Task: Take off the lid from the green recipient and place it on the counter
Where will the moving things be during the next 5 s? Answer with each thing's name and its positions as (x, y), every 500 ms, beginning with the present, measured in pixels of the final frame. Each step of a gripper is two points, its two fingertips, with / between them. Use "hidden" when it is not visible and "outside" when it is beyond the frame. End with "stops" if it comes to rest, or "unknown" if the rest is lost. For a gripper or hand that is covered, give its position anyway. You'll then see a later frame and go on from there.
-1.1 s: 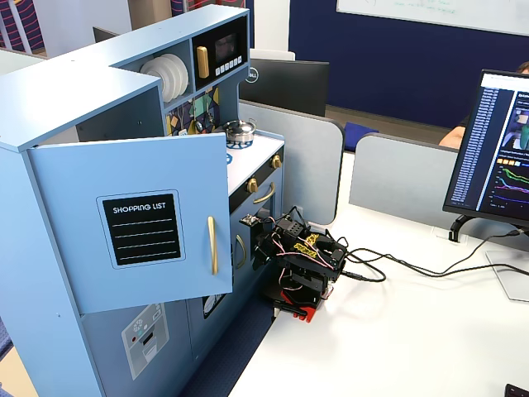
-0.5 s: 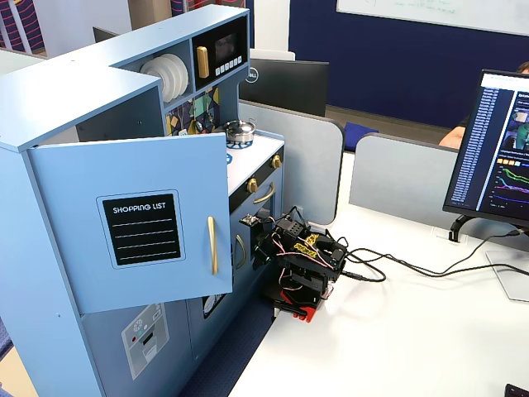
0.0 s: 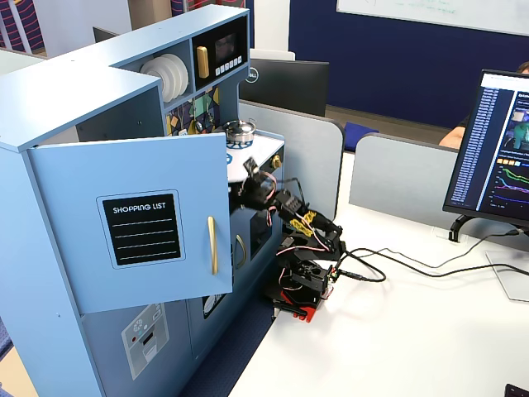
green lid: hidden hidden hidden hidden hidden hidden hidden (233, 151) (230, 159) stops
black robot gripper: (214, 209)/(218, 215) (206, 171)/(207, 183) (203, 159)/(201, 175) (199, 158)/(197, 167) (198, 159)/(196, 164) (201, 154)/(199, 159) (215, 151)/(214, 156) (235, 151)/(234, 156) (234, 158)/(233, 163) (235, 160)/(235, 165) (242, 187)/(243, 193)

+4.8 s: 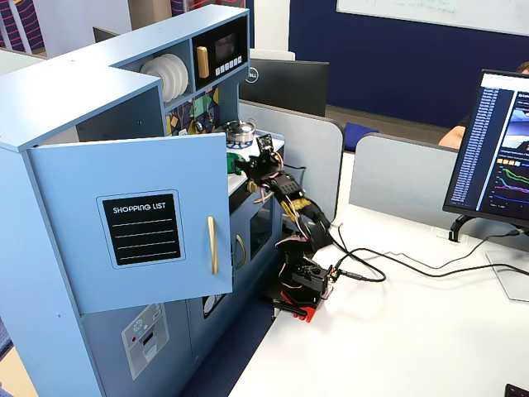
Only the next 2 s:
black robot gripper: (236, 160)/(236, 165) (250, 228)/(254, 233) (250, 265)/(252, 267) (252, 267)/(254, 269) (254, 268)/(256, 270)

